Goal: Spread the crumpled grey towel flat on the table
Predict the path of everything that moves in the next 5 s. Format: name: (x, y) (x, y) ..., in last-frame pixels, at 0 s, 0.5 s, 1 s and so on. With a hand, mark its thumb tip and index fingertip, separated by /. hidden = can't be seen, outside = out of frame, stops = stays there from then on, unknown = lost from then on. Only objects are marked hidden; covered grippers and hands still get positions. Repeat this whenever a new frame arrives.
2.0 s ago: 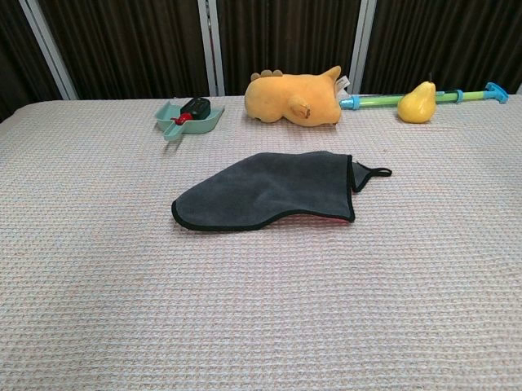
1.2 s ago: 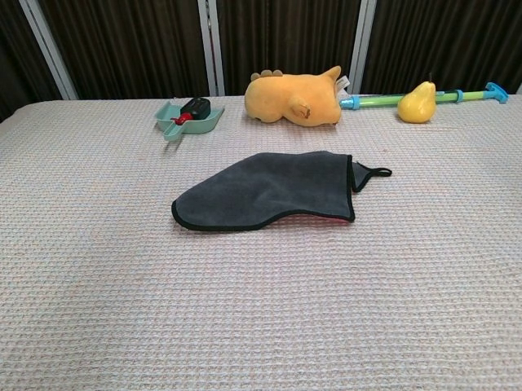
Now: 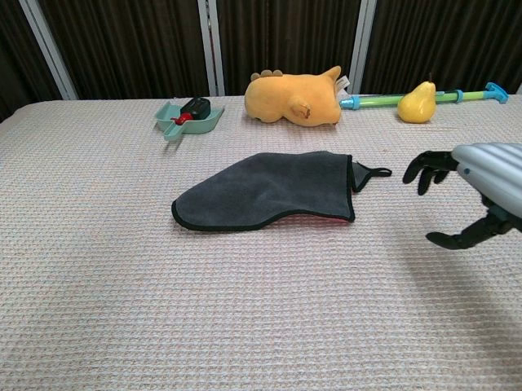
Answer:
grey towel with red underside: (273, 190) (273, 190) (273, 190) (273, 190) (273, 189) (275, 184) (286, 168) (303, 149) (296, 136) (276, 119) (266, 115)
left robot hand: outside outside outside outside outside outside outside outside (61, 184)/(57, 104) (74, 185)/(68, 109) (108, 188)/(100, 116)
right robot hand: (427, 236)/(421, 194) (362, 238)/(356, 206) (346, 234)/(344, 207) (336, 233)/(337, 215) (331, 219)/(332, 214) (334, 194)/(335, 189) (340, 115)/(341, 108) (336, 51)/(334, 45) (305, 33)/(303, 26) (262, 10)/(260, 3) (244, 8)/(242, 2)

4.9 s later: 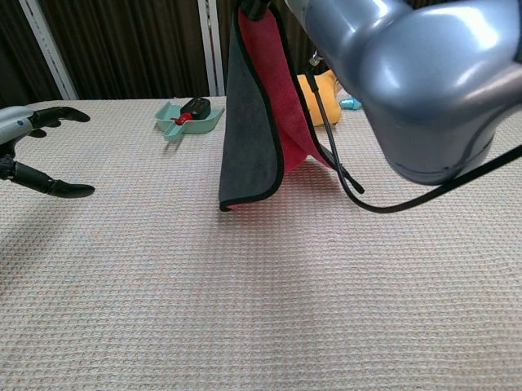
grey towel with red underside: (267, 114) (264, 116) (264, 113) (264, 110) (264, 106) (268, 105) (272, 106) (270, 108) (272, 108) (275, 107) (276, 106)
left robot hand: (94, 190)/(89, 119) (163, 181)/(145, 106) (189, 194)/(170, 117) (213, 206)/(194, 127) (235, 205)/(216, 125) (240, 195)/(219, 116) (221, 169)/(199, 103) (189, 147)/(162, 81) (200, 147)/(188, 104) (213, 143)/(205, 123) (215, 137)/(210, 127)
right robot hand: (245, 7)/(243, 1) (240, 12)/(237, 5) (243, 6)/(240, 2) (246, 2)/(244, 0) (248, 0)/(245, 0) (262, 0)/(259, 0) (274, 0)/(272, 0) (277, 0)/(274, 0) (272, 0)/(269, 0) (276, 0)/(274, 0) (280, 1)/(277, 0)

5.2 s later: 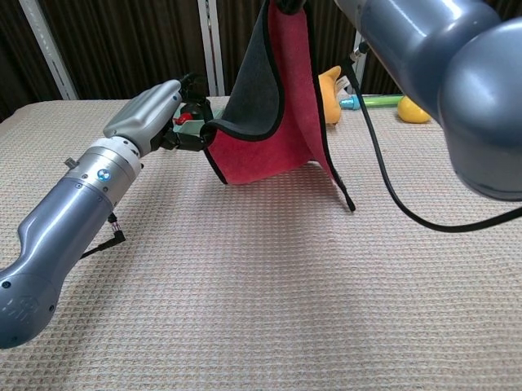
grey towel with red underside: (276, 105) (265, 106) (263, 106) (268, 103) (279, 88) (283, 86) (288, 88) (304, 116) (309, 152) (307, 183) (305, 199)
left robot hand: (214, 134)/(210, 125) (186, 117)/(182, 103) (173, 94)/(170, 76) (179, 66)/(173, 47) (201, 30)/(195, 11) (213, 35)/(207, 19) (223, 47)/(219, 33) (209, 110)/(206, 95) (194, 167)/(196, 150) (194, 204)/(197, 187) (201, 224)/(203, 206)
right robot hand: (281, 2)/(278, 0) (289, 3)/(288, 0) (320, 7)/(318, 1) (352, 3)/(350, 0) (356, 0)/(354, 0) (355, 0)/(353, 0) (356, 0)/(354, 0) (387, 35)/(386, 29) (402, 97)/(400, 89) (408, 144)/(405, 137) (415, 168)/(412, 160)

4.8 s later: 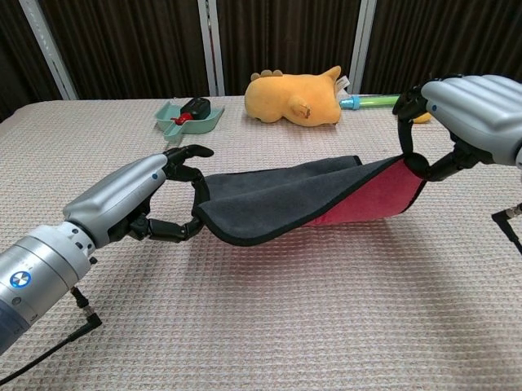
grey towel with red underside: (304, 196) (307, 204) (306, 211) (305, 219) (302, 230) (304, 241) (308, 266) (309, 271) stops
left robot hand: (201, 220)/(203, 203) (201, 229)/(204, 212) (195, 239)/(198, 223) (194, 249)/(194, 236) (196, 264)/(196, 252) (202, 283)/(204, 273) (210, 323)/(223, 288) (202, 352)/(230, 253) (162, 330)/(205, 215) (153, 362)/(232, 300) (174, 387)/(265, 373)
right robot hand: (410, 160)/(407, 152) (423, 180)/(420, 173) (429, 196)/(426, 189) (441, 211)/(438, 205) (454, 222)/(451, 216) (464, 242)/(460, 236) (472, 262)/(445, 229) (479, 243)/(437, 190) (482, 229)/(439, 172) (480, 221)/(439, 166) (485, 216)/(443, 162)

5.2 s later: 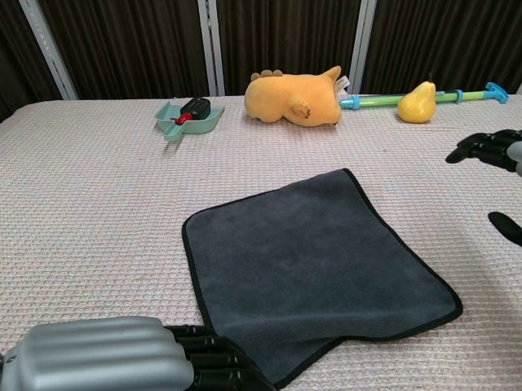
left robot hand: (188, 389)/(277, 389) (187, 389)/(271, 389) (192, 389)/(270, 389) (189, 389)/(265, 389) (184, 389)/(262, 389) (205, 389)/(290, 367) (187, 324)/(254, 288) (180, 293)/(235, 260) (172, 284)/(222, 255) (170, 271)/(218, 243) (172, 271)/(218, 245)

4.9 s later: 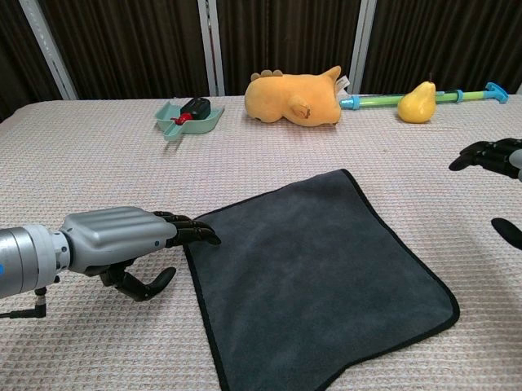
grey towel with red underside: (308, 279) (306, 280) (303, 282) (298, 283) (294, 283) stops
left robot hand: (174, 269)/(220, 243) (164, 281)/(211, 254) (151, 290)/(201, 262) (138, 296)/(191, 268) (138, 284)/(192, 255) (172, 232)/(222, 200) (217, 214)/(260, 188) (258, 216)/(296, 193) (279, 216)/(312, 196) (287, 217)/(318, 197) (286, 212)/(316, 192)
right robot hand: (492, 221)/(449, 169) (492, 214)/(451, 161) (491, 212)/(450, 158) (490, 212)/(449, 157) (487, 212)/(446, 157) (480, 204)/(441, 151) (481, 183)/(445, 133) (493, 169)/(459, 123) (501, 163)/(467, 118) (501, 162)/(468, 118) (506, 163)/(472, 119)

